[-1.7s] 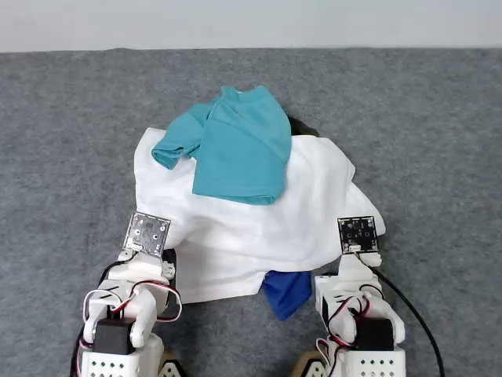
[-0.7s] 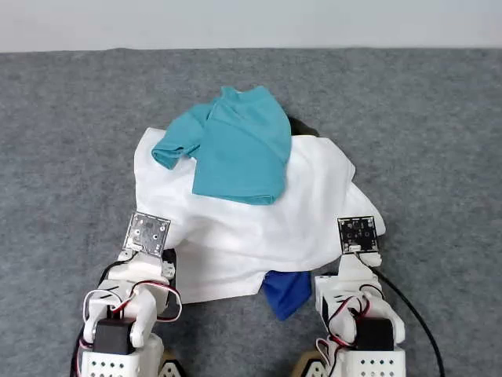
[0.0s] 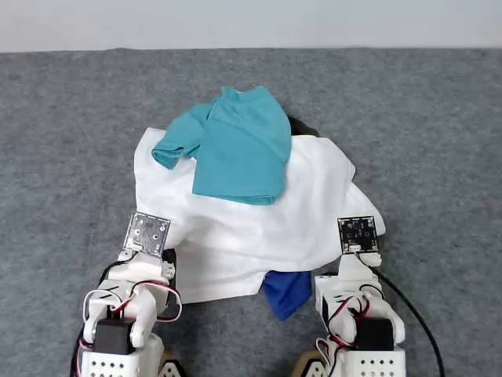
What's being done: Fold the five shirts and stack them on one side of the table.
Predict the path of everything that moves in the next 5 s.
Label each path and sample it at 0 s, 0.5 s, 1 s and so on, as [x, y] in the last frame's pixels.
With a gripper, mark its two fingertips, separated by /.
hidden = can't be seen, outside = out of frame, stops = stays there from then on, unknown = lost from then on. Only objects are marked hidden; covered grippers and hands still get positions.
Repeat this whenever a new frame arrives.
teal shirt: [232, 147] [232, 147] [232, 147] [232, 147] [232, 147] [232, 147] [232, 147] [230, 151] [197, 159] [142, 168] [88, 177]
white shirt: [248, 210] [248, 210] [248, 210] [248, 210] [248, 210] [248, 210] [248, 210] [247, 213] [202, 218] [127, 225] [52, 231]
left gripper: [159, 253]/[167, 254] [163, 247]/[171, 250] [167, 242]/[176, 245] [161, 218]/[176, 221] [172, 200]/[195, 209] [201, 187]/[229, 209] [214, 181]/[247, 212] [223, 194]/[257, 227] outside outside outside

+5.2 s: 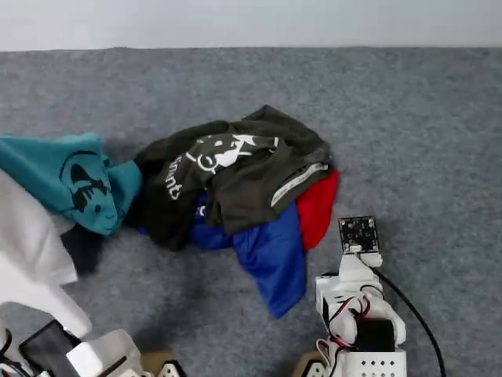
teal shirt: [67, 181] [67, 196] [67, 206] stops
white shirt: [22, 234] [37, 269] [45, 290] stops
dark olive shirt: [231, 173] [231, 173] [231, 173] [231, 173] [232, 175] [226, 170] [164, 151] [82, 164] [52, 188] [49, 197] [47, 197]
blue shirt: [248, 239] [248, 239] [248, 239] [248, 239] [248, 240] [237, 234] [146, 201] [46, 220] [12, 262] [8, 277] [9, 273]
left gripper: outside outside outside [143, 155]/[198, 169] [214, 184]/[250, 213] [217, 188]/[232, 203] [107, 173]/[114, 176] outside outside outside outside

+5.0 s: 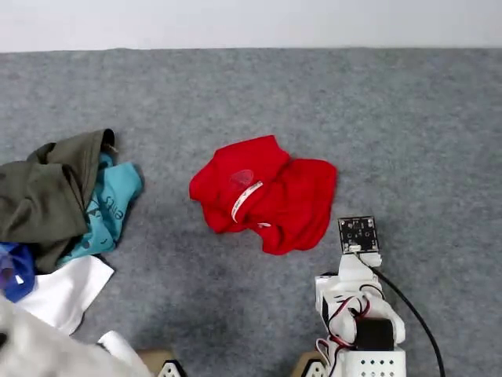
left gripper: outside [35, 236]/[63, 240] [49, 236]/[77, 240] [106, 208]/[133, 216] [164, 181]/[189, 192] [221, 153]/[245, 168] [234, 160]/[256, 175] [244, 156]/[266, 172] [260, 162]/[282, 178] [259, 162]/[281, 176] [252, 161]/[275, 175]
right gripper: [331, 275]/[339, 275] [331, 275]/[339, 275] [328, 275]/[336, 275] [349, 262]/[358, 262] [371, 250]/[380, 249] [392, 237]/[402, 236] [416, 226]/[425, 226] [413, 214]/[422, 215] [386, 213]/[395, 215] [372, 217]/[381, 218] [384, 222]/[393, 222]

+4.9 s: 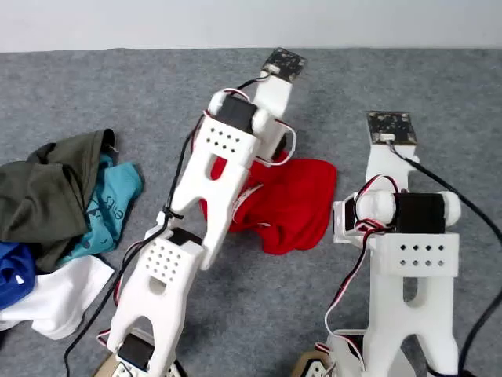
red shirt: [267, 196] [267, 197] [259, 191] [238, 177] [212, 167] [204, 167] stops
left gripper: [247, 152]/[271, 165] [272, 197]/[294, 215] [265, 197]/[278, 210] [215, 164]/[222, 169] [156, 139]/[170, 143] [168, 152]/[193, 162] [216, 188]/[241, 207] [222, 199]/[242, 216] [220, 197]/[236, 211] [222, 204]/[241, 221] [225, 202]/[238, 214]
right gripper: [370, 218]/[380, 218] [440, 235]/[448, 239] [469, 243]/[477, 247] [471, 243]/[478, 248] [471, 243]/[478, 248] [469, 245]/[477, 249] stops

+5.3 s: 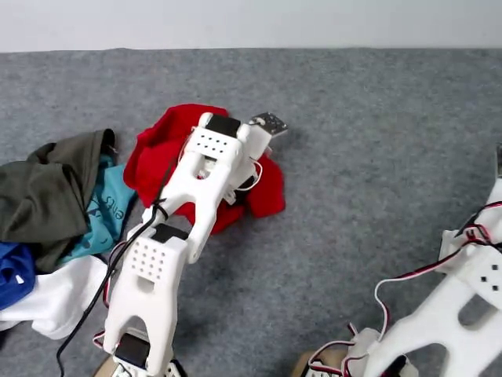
red shirt: [203, 169] [207, 169] [182, 164] [172, 170] [166, 177] [162, 184] [162, 184] [160, 182] [210, 158] [251, 131] [260, 159]
left gripper: [226, 199]/[233, 205] [195, 151]/[202, 156] [78, 147]/[86, 148] [48, 165]/[56, 166] [40, 188]/[47, 190] [33, 207]/[40, 209] [33, 207]/[40, 209] [33, 207]/[40, 209] [66, 118]/[75, 121] [72, 18]/[82, 20] [10, 24]/[20, 24]
right gripper: [468, 247]/[475, 251] [468, 247]/[475, 251] [431, 236]/[450, 240] [369, 225]/[392, 223] [301, 213]/[325, 206] [247, 205]/[269, 194] [248, 207]/[256, 203] [246, 190]/[253, 186] [313, 101]/[321, 98] [403, 52]/[413, 50] [488, 84]/[498, 86]

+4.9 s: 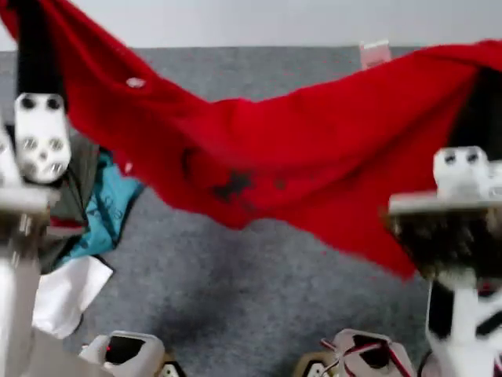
red shirt: [267, 145] [231, 216] [239, 251] [257, 222] [260, 203] [267, 179] [266, 195] [266, 214] [269, 226] [271, 230] [271, 231]
left gripper: [13, 0]/[25, 0] [0, 118]/[0, 119] [0, 177]/[0, 179] [125, 96]/[133, 99] [184, 69]/[191, 73] [203, 47]/[210, 51] [203, 82]/[209, 86] [194, 136]/[201, 141] [185, 213]/[192, 217] [173, 266]/[180, 270] [162, 276]/[169, 280]
right gripper: [485, 68]/[497, 69] [499, 151]/[500, 154] [474, 219]/[488, 226] [424, 154]/[433, 152] [425, 112]/[434, 108] [416, 75]/[424, 72] [405, 112]/[413, 109] [401, 166]/[409, 163] [409, 210]/[417, 207] [414, 234]/[422, 231] [416, 236]/[424, 232]

